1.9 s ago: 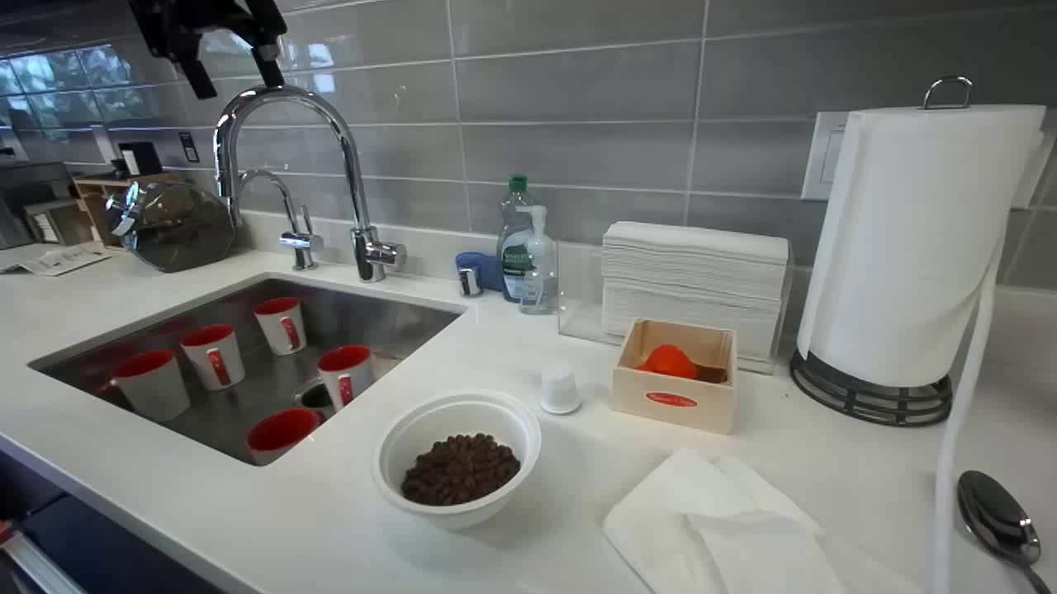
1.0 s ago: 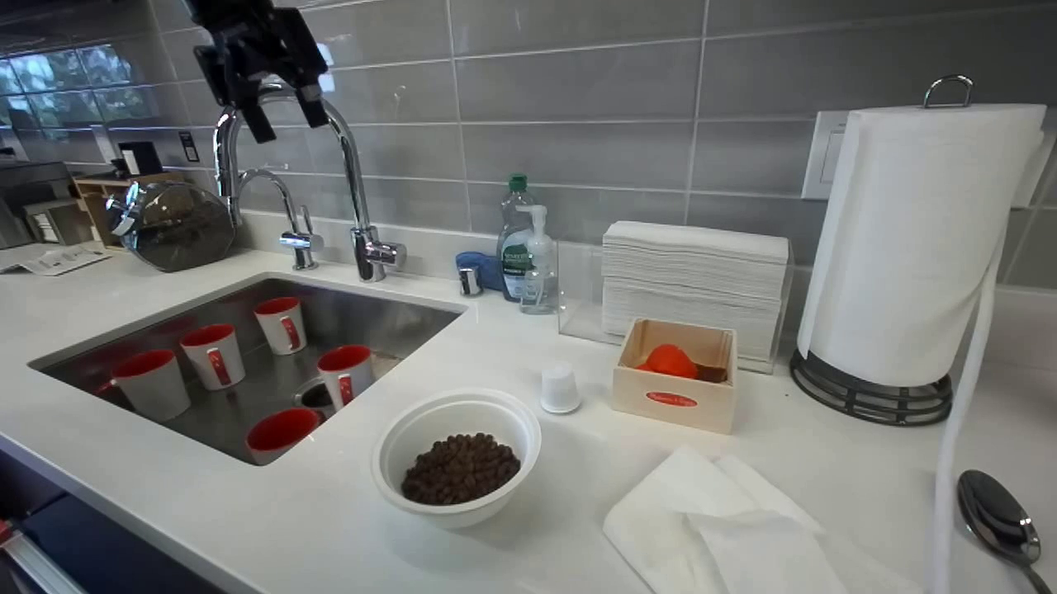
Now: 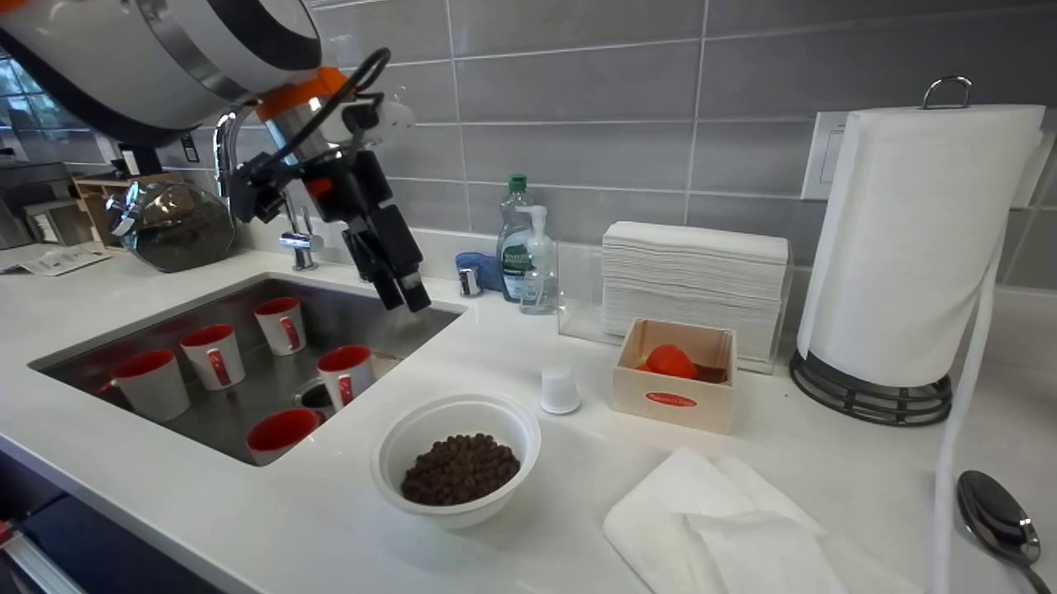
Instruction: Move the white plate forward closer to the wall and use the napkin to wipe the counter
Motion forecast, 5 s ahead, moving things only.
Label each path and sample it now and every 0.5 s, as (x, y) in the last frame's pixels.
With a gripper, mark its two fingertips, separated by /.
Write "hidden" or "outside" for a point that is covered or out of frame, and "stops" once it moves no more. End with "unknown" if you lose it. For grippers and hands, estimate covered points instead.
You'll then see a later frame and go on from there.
white bowl of coffee beans: (456, 459) (456, 459) (456, 459) (456, 459) (456, 454) (471, 424) (482, 379) (494, 329) (492, 305) (482, 310) (479, 312)
gripper: (423, 306)/(398, 306) (460, 353)/(432, 344) (467, 394)/(440, 380) (473, 406)/(448, 389) (469, 421)/(455, 408) (464, 404)/(464, 404) (466, 362)/(466, 362) (486, 311)/(486, 311) (482, 283)/(472, 279) (489, 274)/(461, 270) (488, 272)/(459, 270)

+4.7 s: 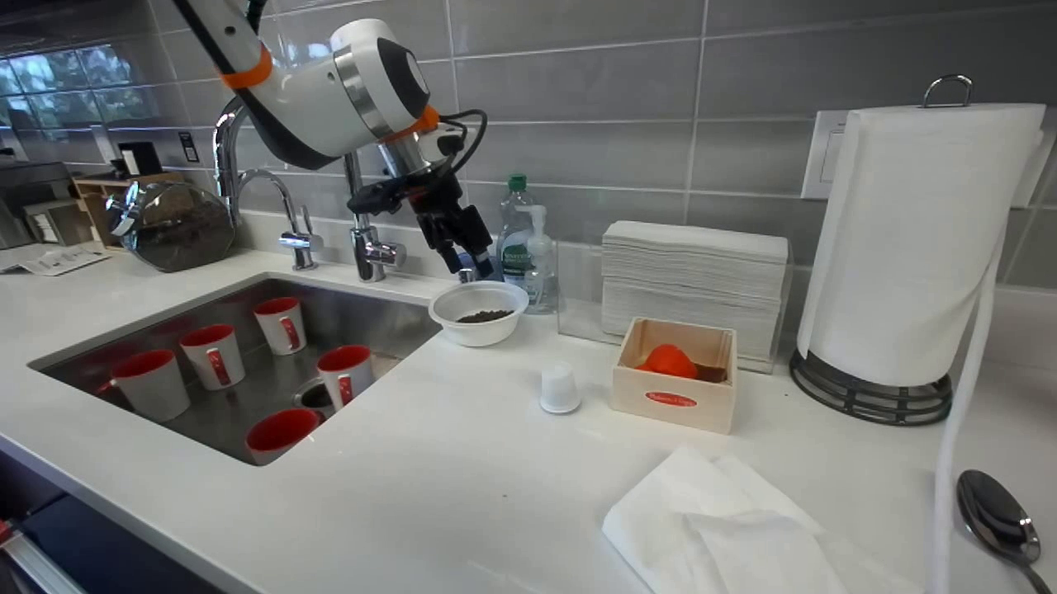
white paper napkin: (737, 538) (737, 538) (737, 538) (737, 538) (737, 538) (737, 538) (737, 538) (751, 541) (743, 533) (630, 496) (517, 444)
gripper: (488, 274)/(460, 271) (490, 261)/(463, 259) (517, 332)/(491, 319) (615, 367)/(586, 331) (658, 450)/(632, 389) (680, 577)/(665, 486) outside/(729, 510) outside/(738, 529) (752, 586)/(747, 560) (638, 542)/(638, 542) (522, 484)/(522, 484)

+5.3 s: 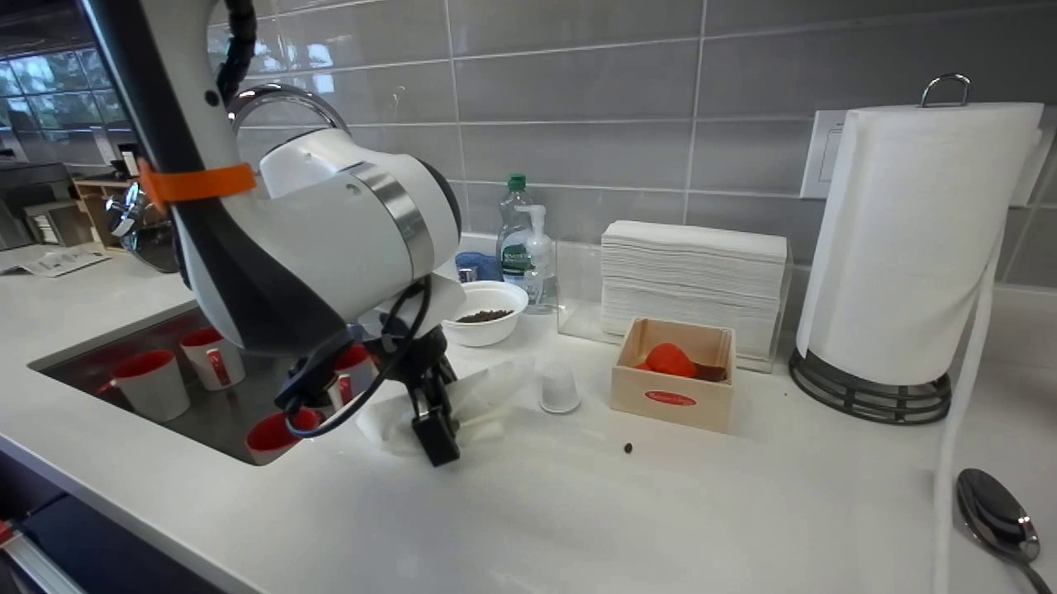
white paper napkin: (441, 409) (423, 381) (432, 387) (421, 388) (456, 400) (490, 412) (502, 390) (485, 382) (469, 405) (504, 430) (487, 423)
small white coffee pod: (560, 389) (560, 389) (560, 389) (560, 389) (563, 389) (566, 389) (582, 381) (592, 376) stops
gripper: (462, 443)/(462, 443) (439, 409)/(439, 409) (454, 423)/(454, 423) (428, 414)/(428, 414) (459, 407)/(459, 407) (504, 445)/(504, 445) (544, 409)/(544, 409) (491, 419)/(491, 419) (462, 445)/(462, 445) (541, 463)/(541, 463) (498, 454)/(498, 454)

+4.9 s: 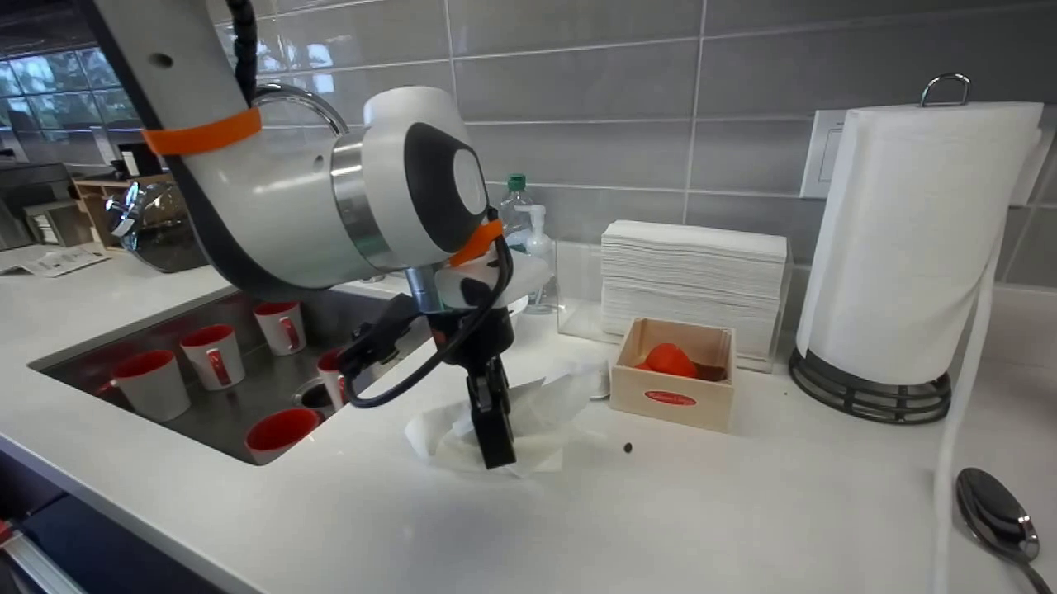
white paper napkin: (499, 426) (412, 407) (396, 444) (438, 454) (467, 465) (417, 476) (400, 503) (477, 558) (550, 533) (567, 511) (674, 506)
gripper: (511, 457)/(511, 457) (421, 439)/(421, 439) (402, 481)/(402, 481) (495, 514)/(495, 514) (480, 485)/(480, 485) (393, 470)/(393, 470) (398, 545)/(398, 545) outside (554, 578)/(554, 578) (560, 543)/(560, 543) (656, 498)/(656, 498)

